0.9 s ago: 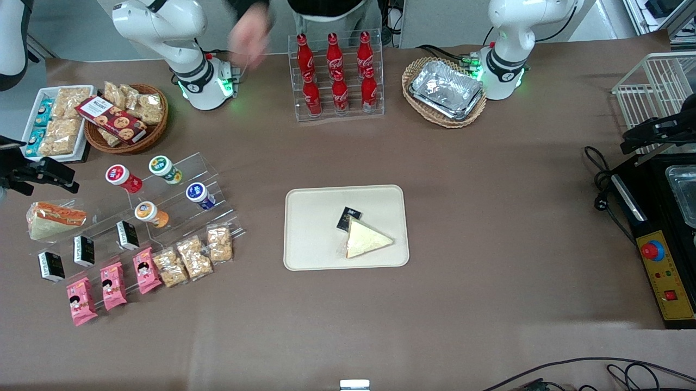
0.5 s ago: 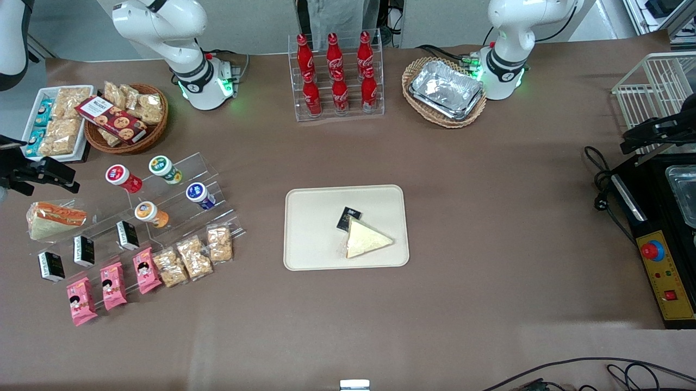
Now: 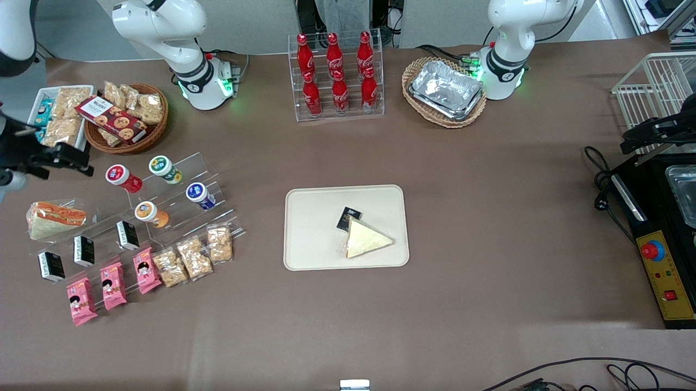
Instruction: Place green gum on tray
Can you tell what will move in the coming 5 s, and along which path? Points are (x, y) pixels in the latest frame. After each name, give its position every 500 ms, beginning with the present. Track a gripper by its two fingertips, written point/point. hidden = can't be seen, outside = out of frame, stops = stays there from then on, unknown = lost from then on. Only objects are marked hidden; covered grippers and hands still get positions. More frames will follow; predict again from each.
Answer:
green gum bottle: (165, 169) (165, 169) (165, 169) (165, 169) (165, 169) (165, 169) (165, 170) (163, 171) (162, 173) (148, 163) (179, 135)
gripper: (51, 175)/(92, 172) (87, 130)/(125, 128) (99, 126)/(135, 125) (118, 147)/(152, 146) (136, 162)/(167, 162) (142, 165)/(172, 164) (145, 165)/(174, 165) (150, 167)/(175, 167) (154, 169)/(173, 169) (136, 162)/(156, 162) (151, 125)/(174, 125)

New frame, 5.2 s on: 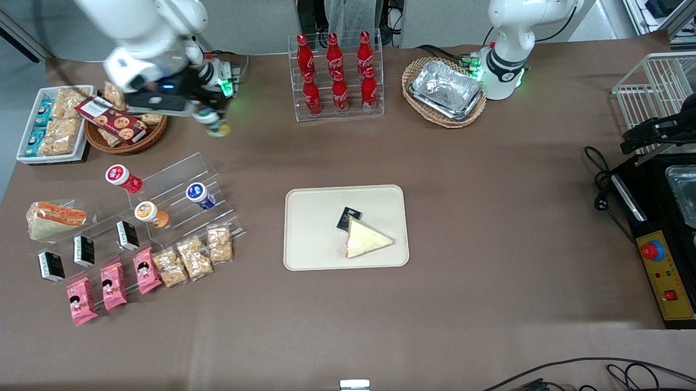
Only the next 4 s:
green gum bottle: (212, 122) (286, 156) (305, 180) (309, 189) (303, 195) stops
gripper: (201, 114)/(224, 116) (280, 149)/(299, 153) (299, 173)/(316, 178) (301, 183)/(317, 188) (298, 190)/(314, 195) (291, 191)/(314, 199) (262, 200)/(290, 208) (180, 185)/(216, 192) (70, 174)/(111, 179)

